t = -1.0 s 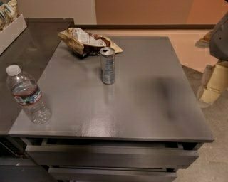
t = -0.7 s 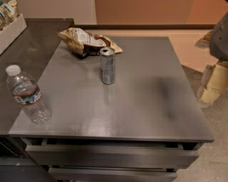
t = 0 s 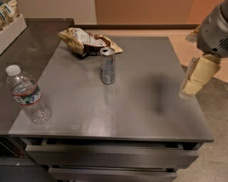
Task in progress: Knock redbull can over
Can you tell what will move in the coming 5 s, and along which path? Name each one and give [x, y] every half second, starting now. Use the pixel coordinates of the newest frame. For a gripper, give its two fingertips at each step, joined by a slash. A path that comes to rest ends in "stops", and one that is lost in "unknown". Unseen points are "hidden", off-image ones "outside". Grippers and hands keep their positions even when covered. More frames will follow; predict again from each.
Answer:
silver and blue Red Bull can: [108, 66] [108, 66] [108, 66] [108, 66] [108, 66] [108, 66] [108, 66] [108, 66] [113, 62] [119, 53] [121, 57]
robot gripper: [183, 95]/[188, 38] [154, 86]/[167, 42] [134, 81]/[147, 44] [118, 78]/[129, 46] [102, 75]/[111, 48] [97, 74]/[107, 48] [93, 74]/[102, 48] [98, 67]/[102, 59] [103, 61]/[106, 54] [107, 54]/[110, 47] [111, 59]/[113, 52]

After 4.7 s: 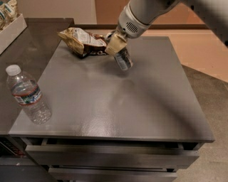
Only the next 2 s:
silver and blue Red Bull can: [119, 52] [122, 60] [121, 65] [117, 69] [113, 74]
robot gripper: [108, 53]/[110, 47] [112, 63]/[114, 55] [114, 70]/[115, 59] [115, 77]/[116, 60] [116, 84]/[117, 61]

